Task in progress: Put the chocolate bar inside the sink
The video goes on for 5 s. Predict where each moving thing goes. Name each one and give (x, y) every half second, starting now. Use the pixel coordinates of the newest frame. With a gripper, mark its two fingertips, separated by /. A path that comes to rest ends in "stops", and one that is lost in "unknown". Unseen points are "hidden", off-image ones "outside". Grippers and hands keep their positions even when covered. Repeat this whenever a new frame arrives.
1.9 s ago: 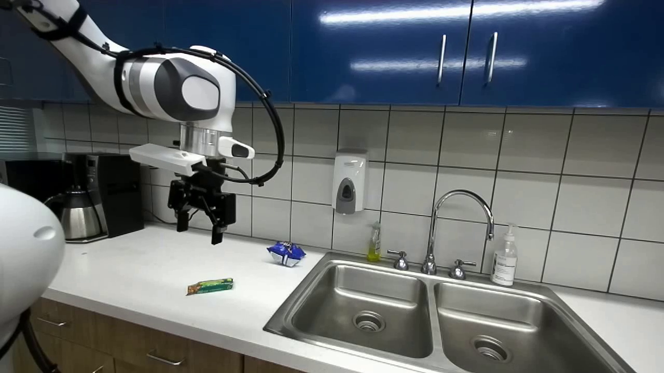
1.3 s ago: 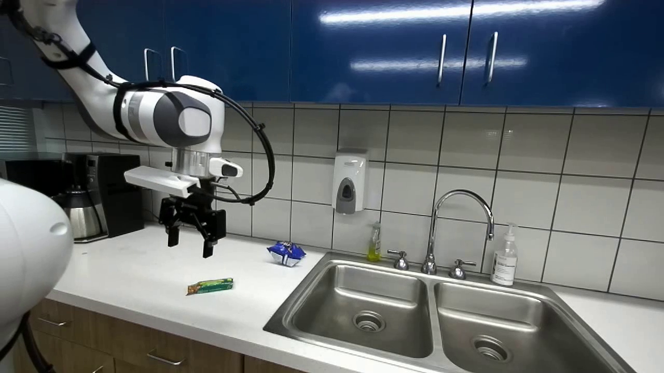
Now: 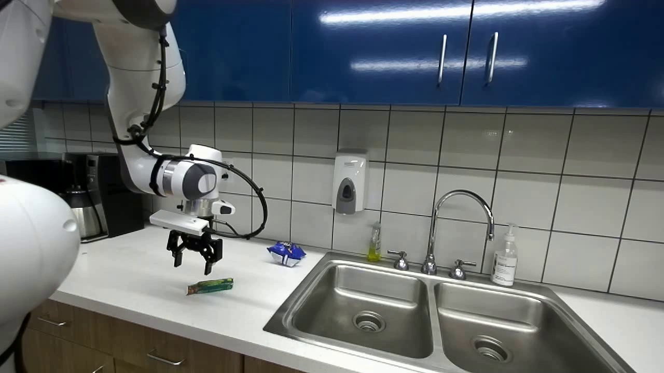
gripper: (208, 273)/(179, 267) (212, 276)/(184, 270) (211, 277)/(184, 271) (211, 277)/(184, 271) (210, 278)/(186, 270) (210, 280)/(189, 271) (210, 282)/(192, 273) (216, 283)/(201, 273) (222, 285)/(210, 274) (222, 289)/(212, 279) (221, 290)/(212, 280)

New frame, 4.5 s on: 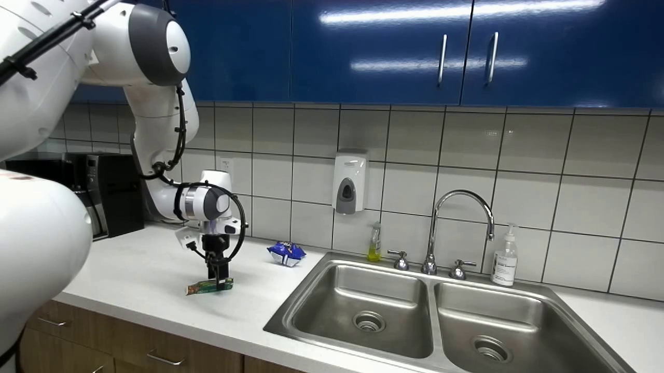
green wrapped chocolate bar: (210, 286) (210, 286) (210, 288) (211, 287) (216, 271) (222, 261) (239, 260) (261, 266) (278, 270) (295, 273) (307, 275)
gripper: (222, 289)/(212, 279) (221, 290)/(212, 281) (217, 292)/(213, 287) (217, 291)/(213, 287) (222, 276)/(218, 271) (228, 264)/(223, 260) (245, 264)/(241, 260) (266, 270)/(262, 265) (283, 274)/(278, 269) (302, 277)/(295, 272) (318, 279)/(310, 275)

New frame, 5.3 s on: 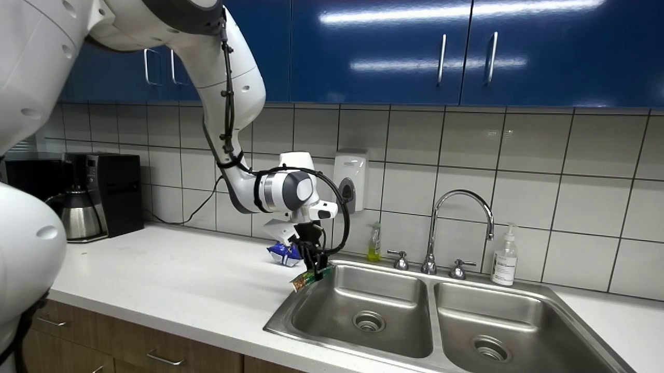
green wrapped chocolate bar: (311, 277) (313, 277) (319, 283) (336, 294) (352, 307) (361, 322) (365, 332) (367, 337) stops
gripper: (320, 279)/(312, 275) (320, 279)/(312, 275) (326, 285)/(318, 280) (342, 297)/(335, 292) (359, 310)/(352, 304) (369, 328)/(363, 321) (371, 339)/(364, 333) (371, 346)/(363, 338) (377, 343)/(361, 328) (374, 312)/(356, 300) (366, 299)/(343, 289)

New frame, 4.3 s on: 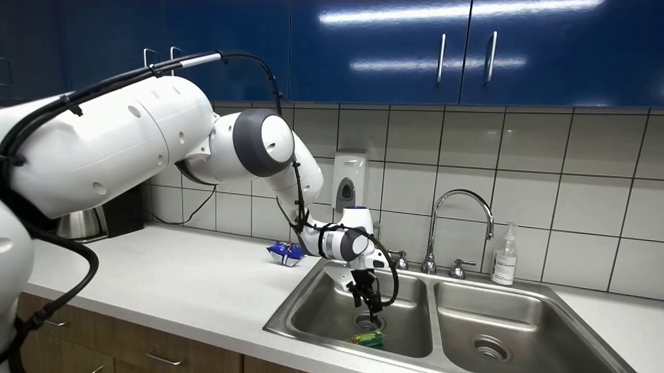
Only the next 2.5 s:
gripper: (375, 321)/(359, 308) (370, 301)/(349, 291) (358, 298)/(335, 289) (346, 297)/(321, 288) (329, 301)/(301, 292) (325, 304)/(296, 294)

